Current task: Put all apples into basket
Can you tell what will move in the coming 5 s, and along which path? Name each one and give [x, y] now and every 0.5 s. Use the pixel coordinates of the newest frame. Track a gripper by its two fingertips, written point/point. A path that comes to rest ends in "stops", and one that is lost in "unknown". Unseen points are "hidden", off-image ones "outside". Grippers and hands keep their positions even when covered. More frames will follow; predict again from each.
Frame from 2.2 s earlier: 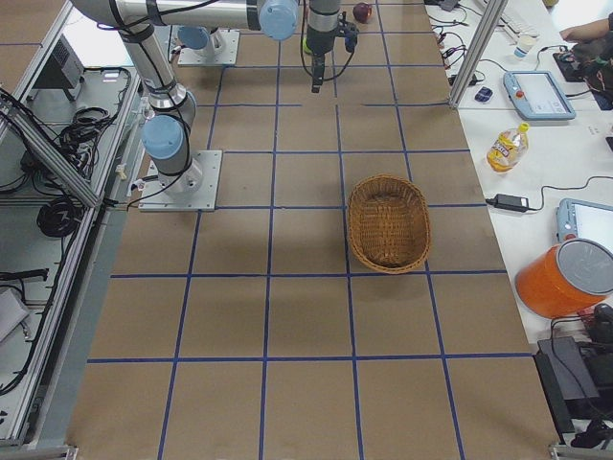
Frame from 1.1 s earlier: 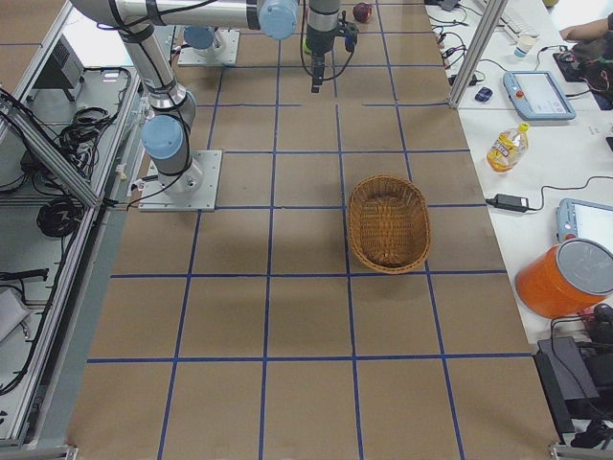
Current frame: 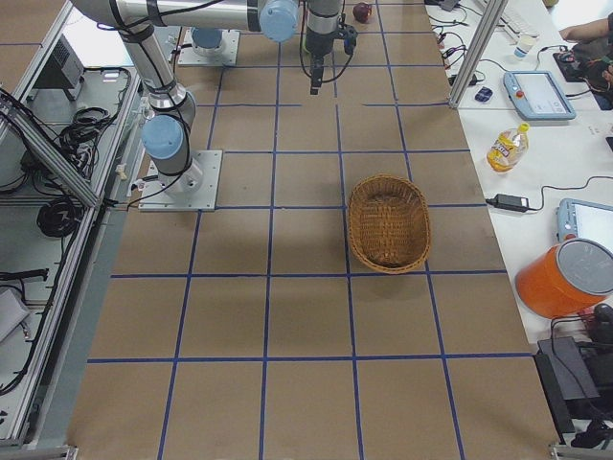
green apple: hidden hidden hidden [336, 51] [346, 72] [340, 92] stops
robot's left gripper: [315, 29]/[312, 40] [312, 37]/[310, 47] [317, 37]/[317, 47] [333, 45]/[336, 54] [343, 73]/[350, 83] [337, 86]/[344, 98] [340, 71]/[347, 83] [342, 23]/[345, 35] outside/[331, 2] outside/[317, 4] [317, 2]/[313, 13]
robot's right gripper: [313, 75]/[314, 94] [313, 75]/[314, 94] [313, 75]/[314, 94] [314, 75]/[315, 94] [315, 76]/[315, 95] [315, 78]/[316, 97] [324, 85]/[324, 105] [341, 86]/[341, 105] [345, 73]/[344, 90] [345, 73]/[343, 90] [345, 79]/[343, 95]

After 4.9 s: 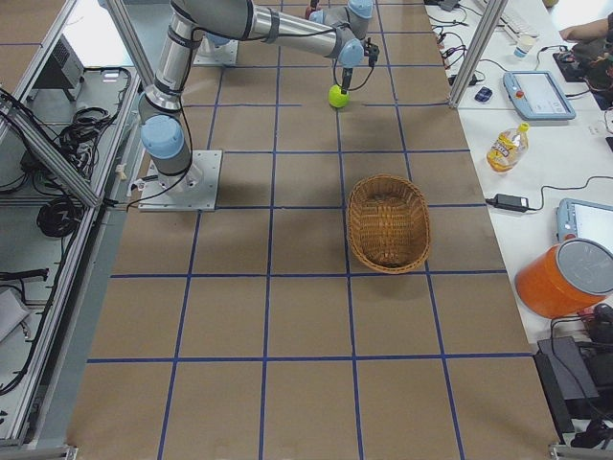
green apple: [338, 96] [338, 96] [339, 95] [346, 92] [355, 98] [368, 147] [381, 196] [391, 238] [388, 246] stops
red-yellow apple: [313, 14] [313, 14] [313, 14] [314, 14] [315, 18] [322, 41] [328, 65] [334, 86] [337, 96] stops
robot's left gripper: [317, 1]/[313, 12] [316, 4]/[313, 14] [316, 6]/[312, 16] [315, 9]/[312, 19] [316, 10]/[315, 19] [326, 27]/[330, 38] [332, 62]/[342, 69] [330, 85]/[339, 93] [333, 85]/[345, 93] [340, 55]/[350, 63] [342, 10]/[345, 20]
robot's right gripper: [345, 78]/[343, 94] [343, 84]/[341, 99] [342, 89]/[340, 103] [346, 84]/[344, 98] [364, 87]/[361, 102] [385, 136]/[384, 153] [388, 192]/[392, 212] [394, 231]/[401, 251] [391, 236]/[397, 257] [388, 208]/[397, 231] [379, 131]/[385, 152]

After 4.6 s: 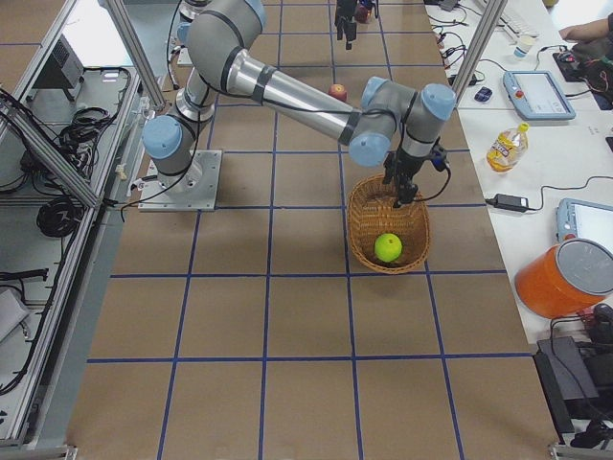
red-yellow apple: [337, 96] [337, 96] [337, 96] [337, 97] [337, 98] [338, 98] [343, 97] [349, 97] [355, 101] [368, 150] [381, 200]
dark red apple: [362, 12] hidden hidden hidden [362, 12] [362, 12] hidden hidden hidden hidden [331, 79]
robot's left gripper: [341, 42]/[349, 51] [343, 2]/[344, 13] outside outside outside/[353, 3] outside/[356, 9] [366, 5]/[357, 14] [366, 7]/[358, 15] [358, 13]/[352, 20] [344, 38]/[342, 47] [334, 69]/[334, 79]
robot's right gripper: [387, 189]/[397, 211] [376, 115]/[380, 135] [359, 79]/[356, 96] [346, 79]/[341, 94] [339, 79]/[334, 94] [339, 82]/[334, 98] [337, 87]/[332, 103] [339, 88]/[335, 100] [353, 89]/[348, 102] [367, 128]/[364, 144] [377, 185]/[378, 203]

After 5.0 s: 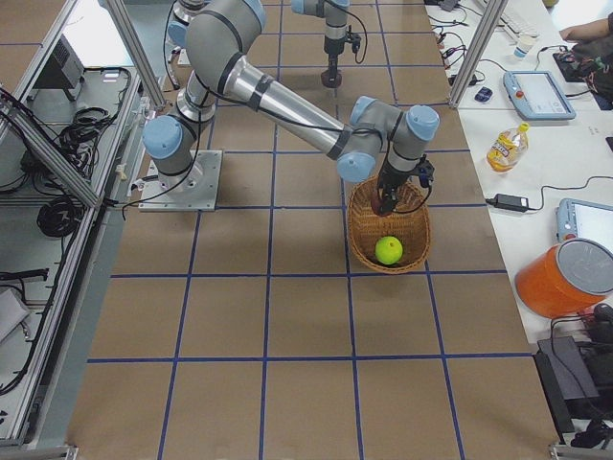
red-yellow apple: [382, 204] [383, 212] [383, 220] stops
dark red apple: [331, 79] [332, 86] [332, 93] [332, 97] [332, 97] [332, 97] [332, 97] [332, 97] [332, 97] [337, 104] [352, 128]
robot's left gripper: [333, 72]/[333, 82] [332, 90]/[333, 99] [331, 89]/[334, 100] [328, 62]/[331, 72] [314, 10]/[313, 20] outside outside stops
robot's right gripper: [378, 190]/[380, 208] [382, 208]/[384, 227] [377, 212]/[380, 231] [373, 180]/[376, 203] [364, 110]/[365, 131] [345, 78]/[345, 95] [337, 74]/[336, 91] [333, 81]/[332, 97] [332, 87]/[331, 102] [332, 91]/[331, 104] [347, 89]/[344, 103]

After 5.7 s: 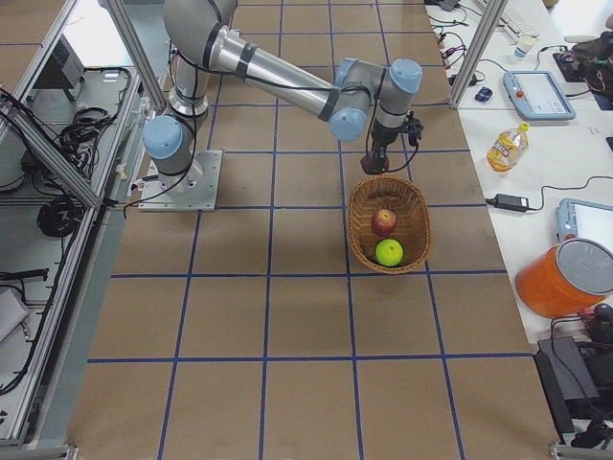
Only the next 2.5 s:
dark red apple: [374, 164] [382, 181] [390, 197] [385, 200] [381, 199] [379, 197]
robot's right gripper: [372, 153]/[372, 170] [380, 184]/[382, 201] [380, 182]/[383, 203] [363, 138]/[366, 158] [329, 81]/[330, 101] [311, 68]/[311, 88]

